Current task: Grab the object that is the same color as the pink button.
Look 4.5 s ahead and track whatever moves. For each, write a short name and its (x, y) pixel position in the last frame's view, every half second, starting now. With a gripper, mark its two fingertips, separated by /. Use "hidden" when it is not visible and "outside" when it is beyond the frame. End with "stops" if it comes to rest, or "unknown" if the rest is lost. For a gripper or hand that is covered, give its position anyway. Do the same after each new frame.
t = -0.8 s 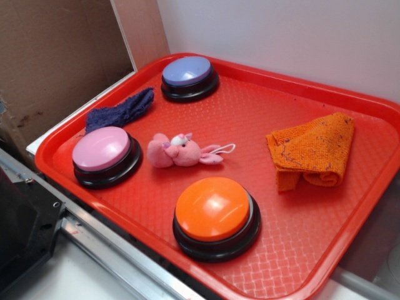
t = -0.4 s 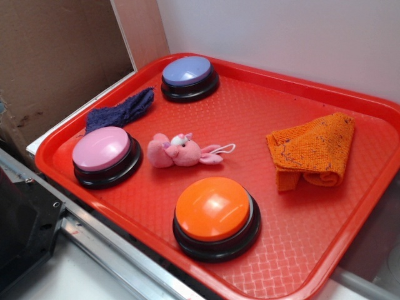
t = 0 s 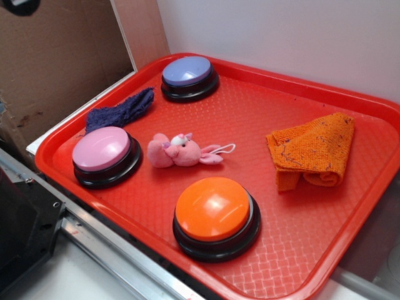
pink plush bunny: (184, 152) (184, 152) (184, 152) (184, 152) (184, 152) (184, 152) (184, 152) (184, 152) (170, 107) (153, 50)
robot's right gripper: outside outside outside (108, 22)/(126, 31) (189, 63)/(198, 83) (205, 110)/(201, 138) (178, 130)/(173, 159) (179, 137)/(178, 166) (173, 156)/(176, 176) (150, 67)/(165, 77)

